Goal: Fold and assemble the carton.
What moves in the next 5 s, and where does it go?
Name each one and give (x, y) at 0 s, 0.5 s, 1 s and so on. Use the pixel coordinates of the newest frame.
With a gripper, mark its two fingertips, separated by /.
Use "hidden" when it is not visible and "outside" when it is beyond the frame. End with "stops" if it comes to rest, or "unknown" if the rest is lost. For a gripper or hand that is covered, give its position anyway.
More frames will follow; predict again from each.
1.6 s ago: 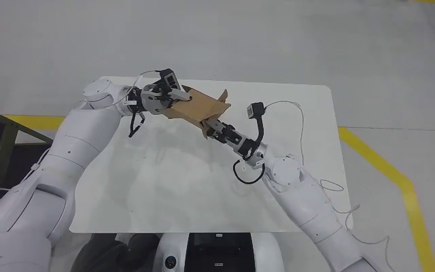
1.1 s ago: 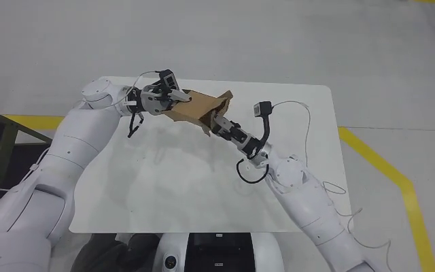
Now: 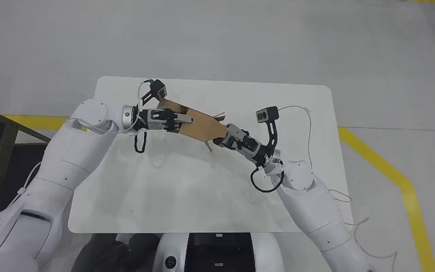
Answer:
robot's left gripper: (193, 120)/(193, 120) (190, 119)/(190, 119) (188, 121)/(188, 118) (185, 129)/(183, 115) (187, 123)/(186, 119) (185, 120)/(185, 120) (183, 115)/(183, 115) (203, 126)/(203, 125) (203, 125)/(203, 125) (203, 125)/(203, 125) (198, 124)/(197, 123)
robot's right gripper: (230, 127)/(214, 132) (218, 124)/(215, 128) (214, 126)/(214, 126) (214, 125)/(214, 126) (214, 123)/(214, 123) (214, 122)/(214, 122) (239, 125)/(229, 132) (238, 143)/(233, 149) (238, 143)/(233, 149) (238, 143)/(233, 149) (238, 138)/(236, 146)

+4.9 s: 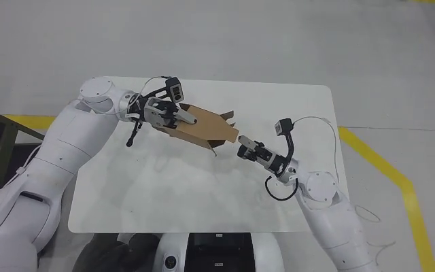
brown cardboard carton: (198, 126) (199, 129) (200, 131) (200, 131) (196, 122) (197, 126) (198, 132) (197, 136) (196, 140) (194, 142) (192, 141)
robot's left gripper: (197, 122)/(197, 122) (202, 128)/(202, 128) (203, 125)/(203, 124) (205, 125)/(205, 125) (198, 114)/(198, 114) (207, 115)/(207, 115) (202, 127)/(202, 127) (199, 131)/(199, 131) (197, 131)/(197, 130) (197, 136)/(197, 136) (196, 133)/(196, 132)
robot's right gripper: (240, 138)/(238, 146) (226, 140)/(227, 149) (221, 142)/(223, 149) (217, 141)/(220, 149) (232, 144)/(225, 148) (231, 165)/(207, 159) (243, 152)/(217, 145) (232, 158)/(206, 151) (262, 143)/(231, 134) (266, 122)/(233, 123) (265, 136)/(226, 137)

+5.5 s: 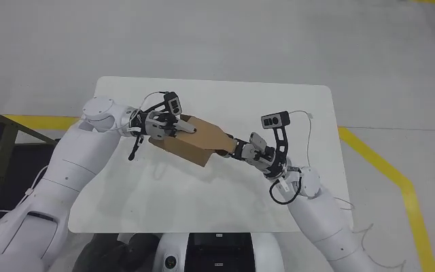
brown cardboard carton: (192, 140) (192, 139) (190, 137) (188, 136) (187, 137) (185, 137) (185, 135) (185, 134) (185, 135) stops
robot's right gripper: (254, 137)/(217, 141) (252, 138)/(214, 141) (250, 142)/(211, 143) (274, 137)/(231, 134) (268, 140)/(227, 136) (252, 142)/(216, 141) (246, 140)/(210, 140) (251, 132)/(222, 136) (238, 130)/(220, 139) (240, 127)/(221, 135) (235, 138)/(212, 144)

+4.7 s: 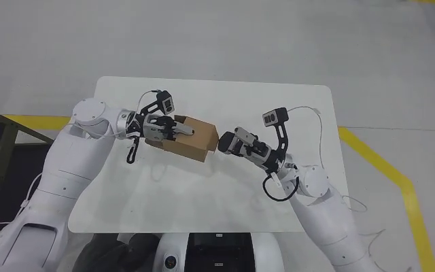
brown cardboard carton: (184, 137) (184, 140) (185, 142) (184, 143) (181, 142) (184, 144) (187, 147) (191, 149) (195, 149) (199, 148) (201, 148)
robot's left gripper: (195, 133)/(195, 132) (193, 133)/(193, 132) (194, 134)/(194, 134) (193, 134)/(193, 134) (191, 133)/(191, 133) (193, 133)/(193, 133) (200, 142)/(200, 142) (198, 149)/(199, 149) (202, 147)/(222, 147) (204, 136)/(236, 126) (178, 105)/(194, 91)
robot's right gripper: (238, 131)/(219, 138) (232, 144)/(207, 148) (228, 149)/(202, 150) (226, 149)/(200, 150) (234, 148)/(205, 147) (242, 146)/(221, 144) (238, 146)/(230, 142) (246, 146)/(246, 140) (249, 145)/(248, 140) (251, 143)/(249, 137) (240, 145)/(239, 135)

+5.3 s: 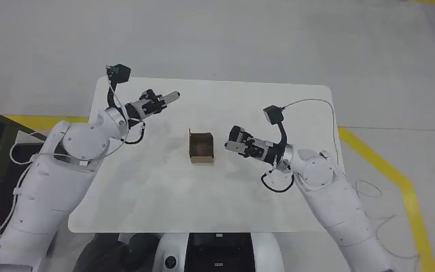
robot's left gripper: (155, 96)/(180, 94) (122, 96)/(155, 103) (114, 97)/(148, 105) stops
robot's right gripper: (227, 146)/(228, 133) (217, 142)/(222, 127) (193, 144)/(209, 126) (194, 146)/(210, 125) (206, 147)/(216, 117) (203, 141)/(212, 120) (202, 133)/(202, 132) (208, 135)/(209, 135) (221, 144)/(221, 144) (200, 155)/(226, 141) (212, 159)/(226, 126)

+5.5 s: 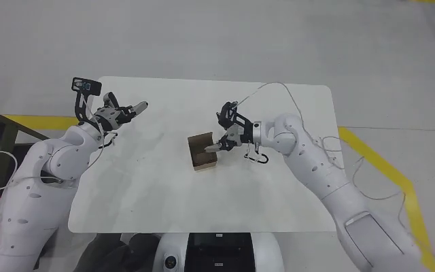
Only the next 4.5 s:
brown cardboard carton: (203, 152) (196, 151) (194, 140) (200, 141) (201, 143) (201, 143) (201, 143) (201, 143) (201, 140) (206, 129)
robot's left gripper: (114, 97)/(148, 105) (114, 97)/(148, 105) (114, 97)/(148, 105) (114, 97)/(148, 105) (114, 97)/(148, 105) (124, 94)/(158, 115) (141, 101)/(167, 132) (149, 116)/(169, 151) (147, 116)/(168, 152) (163, 113)/(174, 154)
robot's right gripper: (206, 152)/(216, 120) (201, 142)/(203, 134) (203, 125)/(203, 125) (219, 132)/(219, 132) (218, 135)/(218, 135) (218, 135)/(218, 135) (218, 135)/(218, 135) (218, 135)/(218, 135) (220, 131)/(220, 131) (225, 124)/(225, 124)

